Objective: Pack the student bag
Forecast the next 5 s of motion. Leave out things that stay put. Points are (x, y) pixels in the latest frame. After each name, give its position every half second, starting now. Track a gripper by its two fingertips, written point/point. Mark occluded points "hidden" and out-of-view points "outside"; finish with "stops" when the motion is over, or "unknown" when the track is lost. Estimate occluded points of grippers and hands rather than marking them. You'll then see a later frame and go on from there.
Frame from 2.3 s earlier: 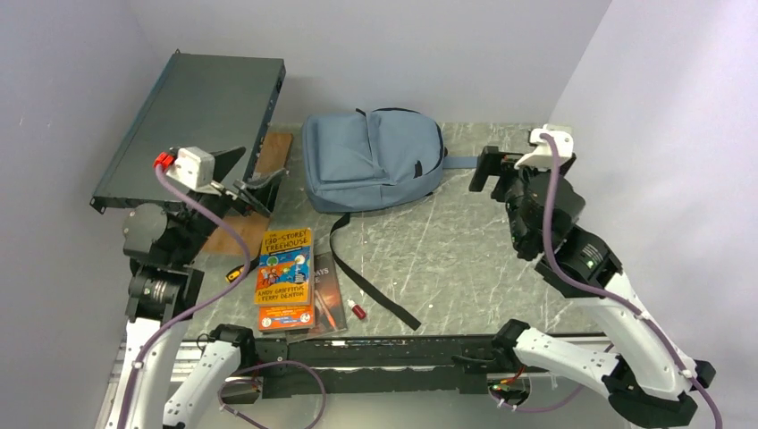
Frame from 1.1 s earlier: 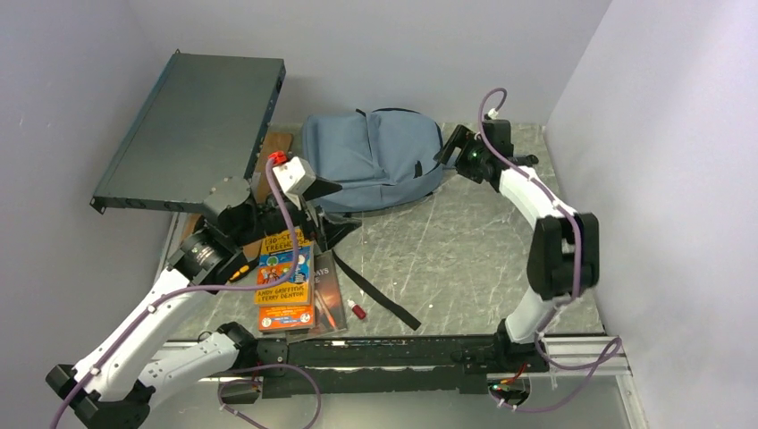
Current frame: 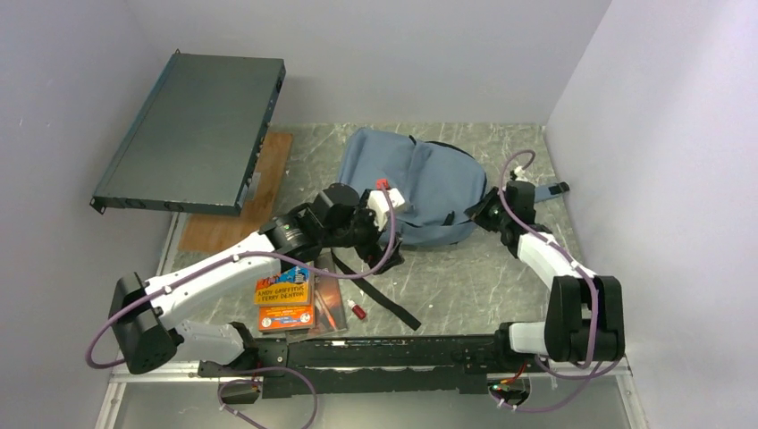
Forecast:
blue backpack: (411, 190) (416, 194) (417, 196) (418, 202) (421, 213) (422, 218) stops
robot's left gripper: (385, 229)/(403, 258) (363, 208)/(390, 234) (353, 201)/(383, 224) (358, 206)/(387, 228) (361, 209)/(387, 212) (368, 202)/(395, 203) (378, 205)/(386, 205) (381, 207)/(386, 207) stops
robot's right gripper: (469, 211)/(469, 212) (452, 175)/(478, 181) (409, 174)/(430, 177) (417, 177)/(417, 177) (424, 196)/(425, 196) (424, 194)/(424, 194) (431, 190)/(441, 189) (415, 157)/(430, 154) (407, 165)/(413, 163) (409, 167)/(417, 165) (408, 170)/(420, 167)

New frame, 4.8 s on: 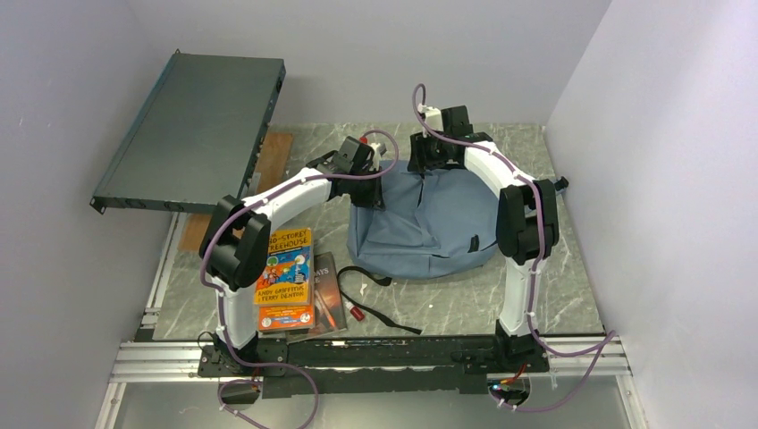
robot's left gripper: (384, 209)/(384, 209) (384, 209)/(384, 209) (382, 212)/(382, 212) (372, 202)/(397, 205) (391, 174)/(411, 185) (404, 178)/(409, 180) (404, 178)/(404, 178) (400, 168)/(400, 168) (402, 172)/(402, 172) (395, 154)/(414, 156) (367, 157)/(395, 167)
robot's right gripper: (409, 169)/(420, 166) (412, 171)/(412, 171) (409, 174)/(409, 174) (411, 172)/(411, 172) (415, 168)/(416, 168) (415, 164)/(415, 164) (412, 176)/(412, 176) (407, 219)/(407, 219) (417, 237)/(417, 237) (414, 240)/(423, 239) (403, 247)/(417, 242)

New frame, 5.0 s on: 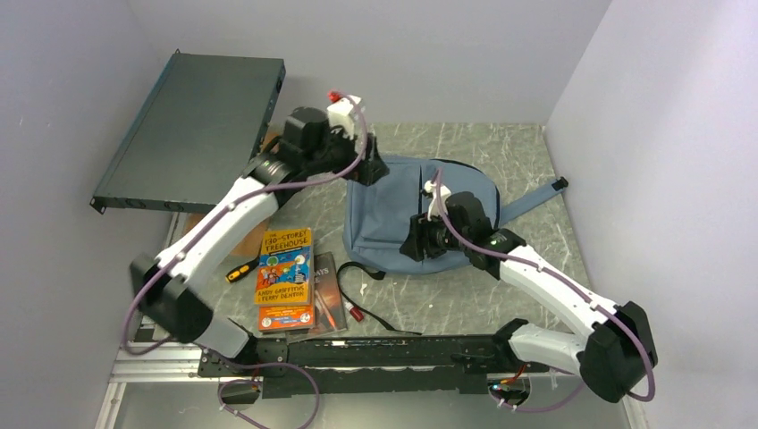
robot's left gripper: (360, 158)/(388, 170) (337, 167)/(367, 190) (318, 155)/(354, 176) (309, 153)/(347, 173) (307, 154)/(345, 173) (297, 153)/(337, 171) (300, 154)/(340, 171) (305, 158)/(344, 175) (307, 158)/(345, 176) (311, 160)/(348, 178) (314, 161)/(350, 179)
robot's right gripper: (401, 249)/(415, 243) (368, 306)/(378, 295) (353, 326)/(362, 314) (352, 323)/(362, 311) (357, 312)/(358, 311) (396, 234)/(397, 234) (400, 201)/(401, 201) (424, 216)/(425, 216) (428, 209)/(429, 209) (420, 197)/(426, 197) (417, 189)/(433, 187)

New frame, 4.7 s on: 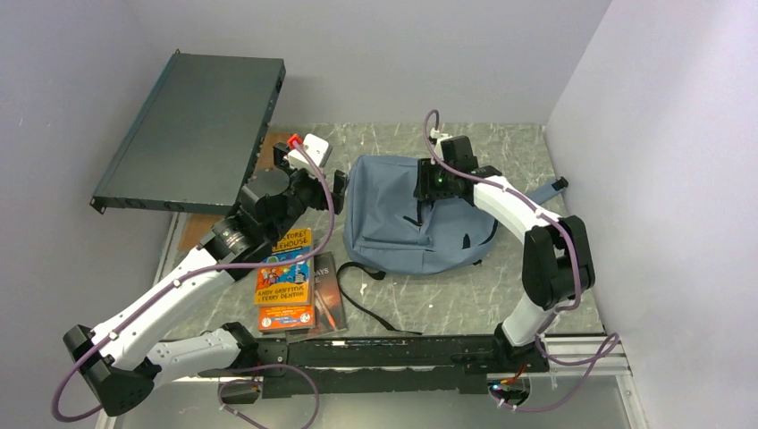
orange pen: (326, 309) (326, 309) (326, 309) (326, 309) (326, 309) hidden (371, 232) (412, 204) (421, 206) (424, 201) (423, 200)
robot's left gripper: (311, 160)/(348, 178) (315, 163)/(351, 181) (308, 160)/(346, 176) (303, 157)/(342, 172) (302, 157)/(341, 172) (300, 157)/(339, 172) (295, 155)/(335, 170) (297, 155)/(337, 171) (305, 159)/(343, 175) stops
robot's right gripper: (416, 194)/(429, 193) (409, 197)/(424, 194) (353, 281)/(366, 271) (327, 301)/(340, 291) (322, 314)/(333, 304) (332, 309)/(332, 308) (369, 241)/(370, 241) (414, 194)/(415, 194) (423, 207)/(423, 207) (425, 200)/(426, 201) (421, 192)/(425, 193)

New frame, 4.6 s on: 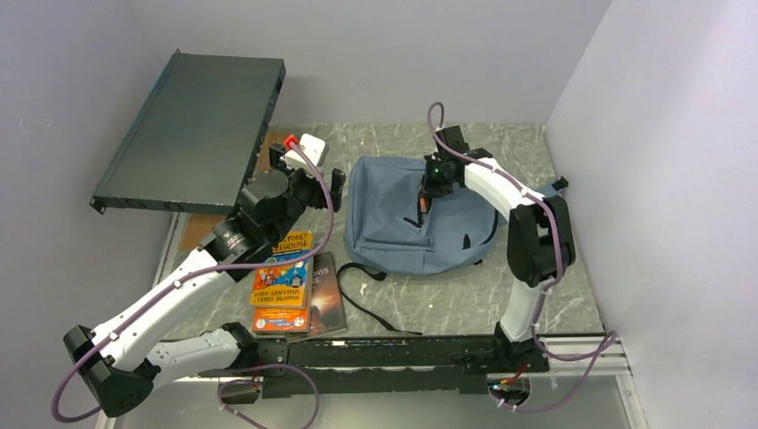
robot's left gripper: (306, 159)/(344, 175) (308, 160)/(346, 177) (311, 162)/(348, 178) (311, 163)/(348, 179) (311, 163)/(348, 179) (311, 162)/(348, 179) (311, 163)/(348, 179) (326, 168)/(361, 185) (347, 181)/(378, 198) (344, 180)/(376, 197) (340, 176)/(373, 192)
robot's right gripper: (422, 196)/(423, 196) (420, 192)/(429, 192) (412, 185)/(429, 185) (409, 181)/(427, 184) (410, 176)/(428, 182) (406, 177)/(422, 183) (408, 177)/(408, 177) (409, 177)/(409, 177) (407, 179)/(419, 182) (400, 227)/(415, 217) (397, 235)/(411, 221)

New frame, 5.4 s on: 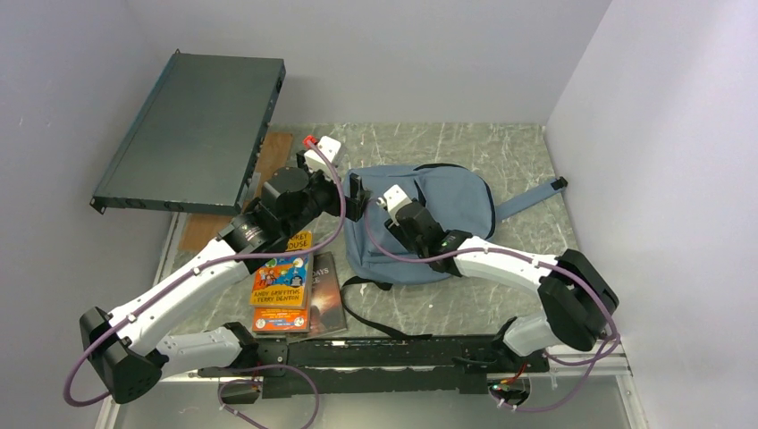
robot's left gripper: (337, 175)/(371, 191) (339, 175)/(372, 191) (370, 208)/(396, 229) (397, 222)/(417, 250) (399, 219)/(416, 240) (414, 231)/(414, 231) (414, 232)/(414, 232) (413, 235)/(413, 235) (415, 246)/(416, 247) (405, 237)/(421, 259) (403, 246)/(425, 268)
robot's right gripper: (407, 230)/(420, 220) (417, 217)/(417, 217) (422, 207)/(422, 207) (419, 210)/(419, 210) (416, 207)/(416, 207) (414, 204)/(414, 204) (411, 186)/(411, 186) (406, 146)/(406, 146) (418, 134)/(434, 134) (442, 171)/(464, 172) (472, 189)/(499, 195)

